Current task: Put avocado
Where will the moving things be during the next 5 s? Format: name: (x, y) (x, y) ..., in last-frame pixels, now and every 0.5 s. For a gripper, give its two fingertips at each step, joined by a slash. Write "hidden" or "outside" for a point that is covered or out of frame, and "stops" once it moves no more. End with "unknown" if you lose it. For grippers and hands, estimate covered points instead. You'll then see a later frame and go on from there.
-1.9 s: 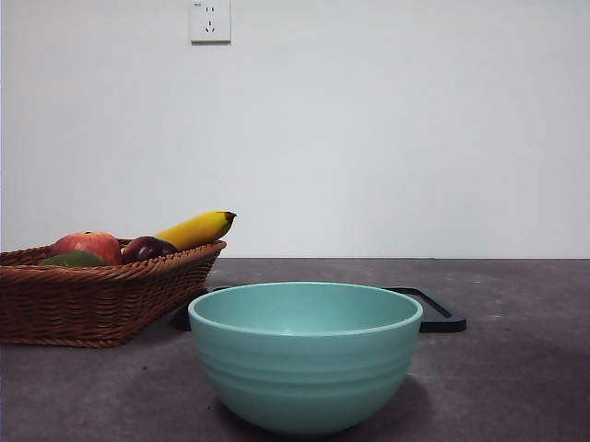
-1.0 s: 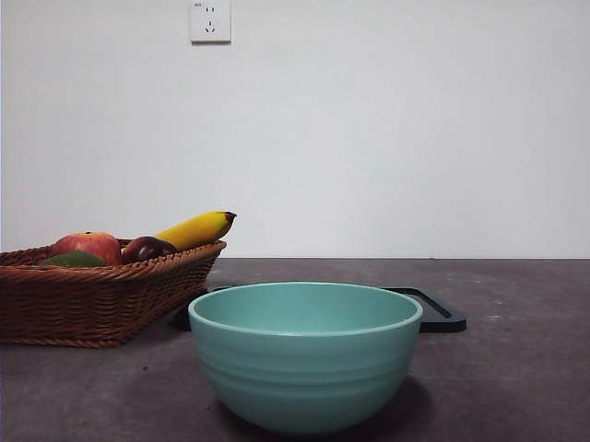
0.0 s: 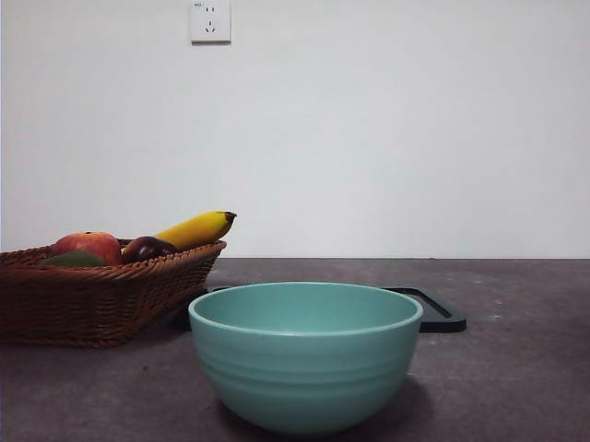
green avocado: (73, 274) (73, 274) (73, 274) (73, 274) (73, 274) (73, 274) (71, 275) (67, 271) (92, 200) (156, 121) (238, 169)
left gripper: outside outside (0, 55)/(36, 23) (7, 123)/(77, 99) (28, 202)/(103, 196) (35, 255)/(109, 256) (41, 276)/(103, 279) (44, 272)/(96, 276) (65, 192)/(124, 198) (118, 114)/(190, 108) (202, 157)/(277, 154)

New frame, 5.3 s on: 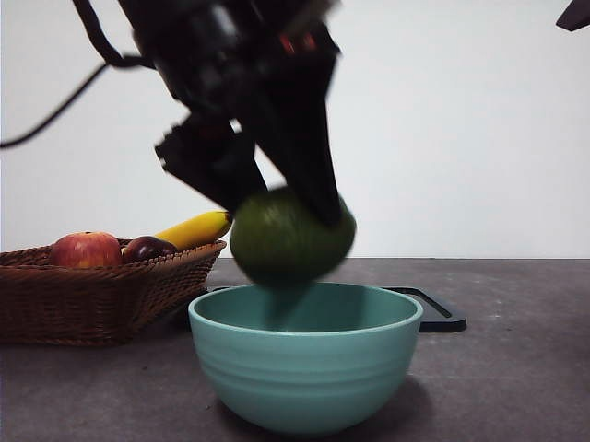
green avocado: (292, 237) (308, 338) (318, 343) (318, 343) (318, 343) (318, 343) (318, 343) (317, 343) (298, 303) (300, 270) (320, 267)
teal bowl: (305, 356) (305, 356) (305, 356) (305, 356) (305, 356) (305, 356) (305, 356) (305, 356) (286, 315) (292, 278) (317, 271)
left gripper: (262, 219)/(333, 224) (276, 327)/(343, 343) (281, 313)/(359, 312) (178, 83)/(236, 46) (75, 62)/(123, 3) (42, 67)/(86, 0) stops
right gripper: (517, 0)/(560, 27) (517, 0)/(560, 27) (517, 0)/(560, 27) (518, 0)/(561, 29) (504, 6)/(549, 68) (420, 127)/(471, 181) (355, 261)/(403, 275) (346, 305)/(372, 303) (338, 272)/(351, 270) (342, 248)/(352, 247) (357, 243)/(368, 243)

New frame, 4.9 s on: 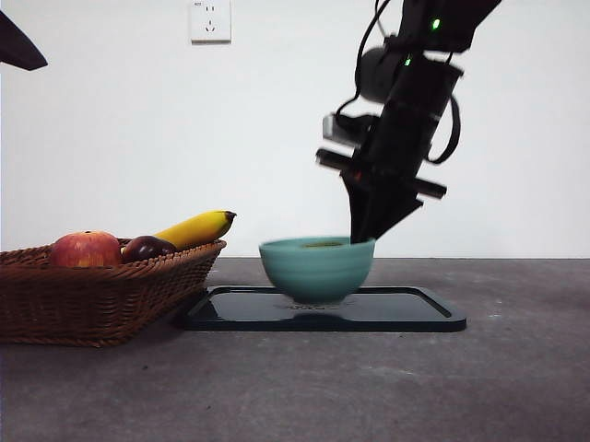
left gripper: (42, 67)/(86, 0) (42, 67)/(86, 0) (42, 67)/(86, 0) (46, 66)/(89, 0) (51, 44)/(93, 0) (57, 12)/(97, 0) outside outside outside outside outside
right gripper: (358, 250)/(365, 249) (355, 218)/(377, 221) (400, 45)/(427, 60) outside outside outside outside outside outside outside outside

